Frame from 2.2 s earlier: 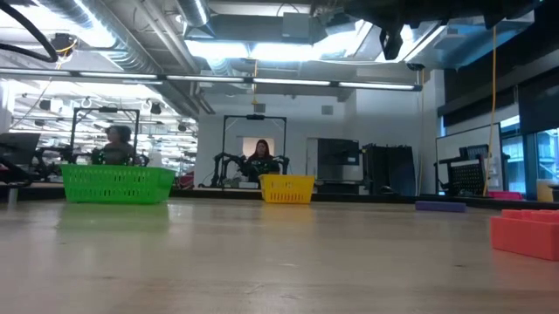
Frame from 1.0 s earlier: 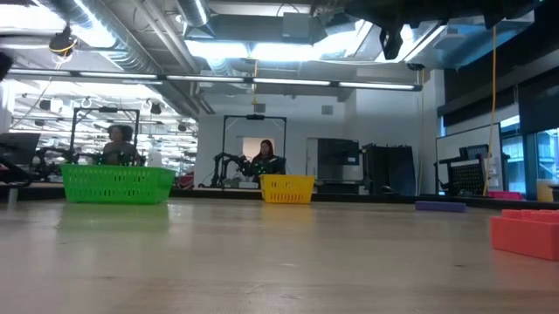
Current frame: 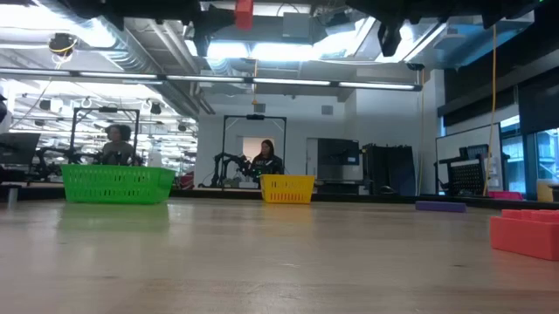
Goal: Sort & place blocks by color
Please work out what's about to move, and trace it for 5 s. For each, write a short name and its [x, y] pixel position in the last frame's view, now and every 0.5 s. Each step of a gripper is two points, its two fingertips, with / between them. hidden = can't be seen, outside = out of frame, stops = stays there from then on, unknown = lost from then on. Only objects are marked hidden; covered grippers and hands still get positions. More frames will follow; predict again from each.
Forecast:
red toy brick: [244, 11] [257, 14] [271, 16] [285, 18] [293, 14] [297, 17] [304, 17] [339, 19] [350, 16] [334, 60] [313, 116]
robot's left gripper: [249, 12]/outside [250, 12]/outside [256, 22]/[256, 7] [289, 17]/[290, 2] [299, 14]/outside [301, 13]/outside [294, 22]/[294, 3] [248, 23]/[247, 6] [226, 33]/[226, 17] [228, 14]/outside [228, 16]/outside
robot's right gripper: [346, 1]/[346, 1] [346, 0]/[346, 2] [339, 10]/[338, 18] [290, 4]/[294, 43] outside/[289, 40] [287, 8]/[288, 28] [292, 8]/[292, 24] [332, 18]/[330, 33] [343, 15]/[341, 31] [307, 38]/[310, 50] [282, 142]/[291, 146]

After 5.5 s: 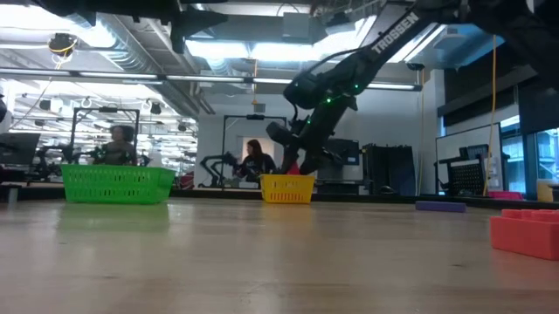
red toy brick: [293, 173] [290, 184] [288, 196] stops
robot's right gripper: [282, 176]/[293, 180] [280, 174]/[296, 181] [291, 132]/[303, 139] [335, 36]/[333, 59] [353, 6]/[345, 31] outside/[343, 19] outside/[403, 14] [550, 86]/[491, 118] outside/[537, 173] outside/[557, 228] outside/[505, 237]

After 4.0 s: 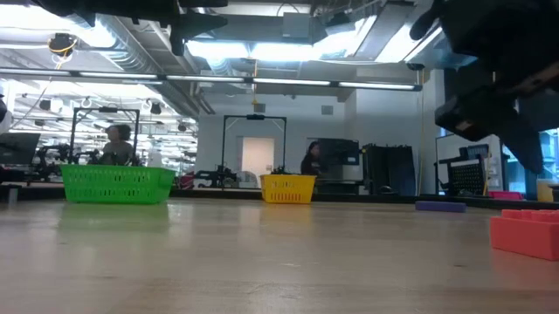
red toy brick: [530, 234] [530, 234] [523, 232] [506, 229] [488, 224] [497, 210] [465, 155] [371, 84] [328, 41] [324, 45] [303, 64]
robot's left gripper: [227, 20]/[228, 4] [227, 20]/[228, 4] [227, 20]/[228, 4] [227, 20]/[228, 4] [227, 20]/[228, 5] [227, 20]/[228, 5] [227, 20]/[228, 5] [227, 20]/[228, 4] [227, 20]/[228, 4] [227, 21]/[228, 6] [227, 9]/outside
robot's right gripper: outside/[537, 173] outside/[557, 228] outside/[505, 237] [557, 247]/[500, 238] [552, 247]/[502, 239] outside/[513, 234] [528, 153]/[494, 161] [365, 80]/[364, 99] [329, 45]/[330, 63] [329, 47]/[330, 65] [300, 66]/[305, 78]

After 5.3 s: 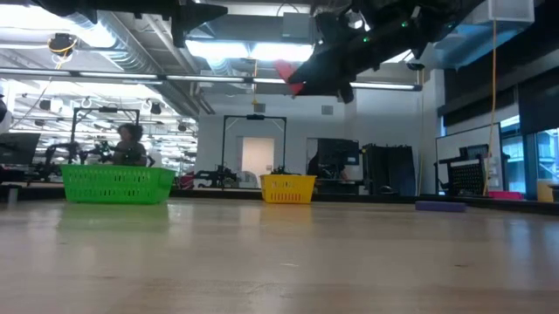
red toy brick: [289, 77] [289, 78] [288, 117] [287, 161] [286, 189] stops
robot's right gripper: [289, 82]/[294, 93] [289, 83]/[295, 93] [294, 132]/[303, 139] [285, 165]/[296, 169] [282, 164]/[296, 170] [281, 163]/[299, 169] [297, 134]/[310, 141] [330, 42]/[330, 69] outside/[330, 22] outside/[330, 24] [366, 121]/[383, 134]

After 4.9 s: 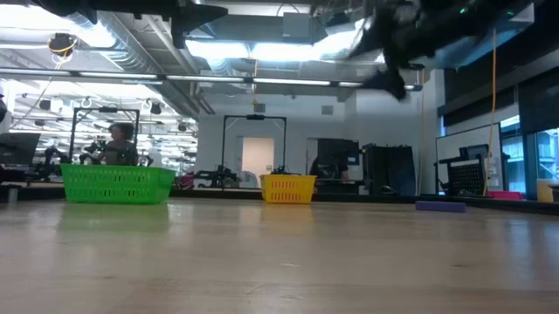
purple block: [440, 207] [440, 207] [440, 207] [440, 207] [405, 177] [345, 89] [321, 42] [321, 39] [321, 36] [321, 36] [320, 29]
robot's right gripper: [335, 68]/[345, 91] [425, 182]/[442, 183] [434, 210]/[444, 208] [438, 215]/[445, 214] [410, 192]/[414, 193] [330, 81]/[332, 93] [314, 34]/[315, 47] [315, 32]/[315, 45] [315, 30]/[315, 44] [315, 29]/[315, 43] [314, 25]/[314, 39]

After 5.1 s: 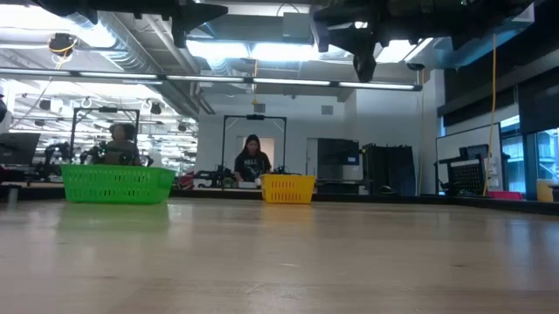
purple block: [320, 27] [318, 21] [316, 15] [315, 13] stops
robot's right gripper: [314, 20]/[313, 35] [313, 14]/[312, 29] [311, 2]/[310, 17] stops

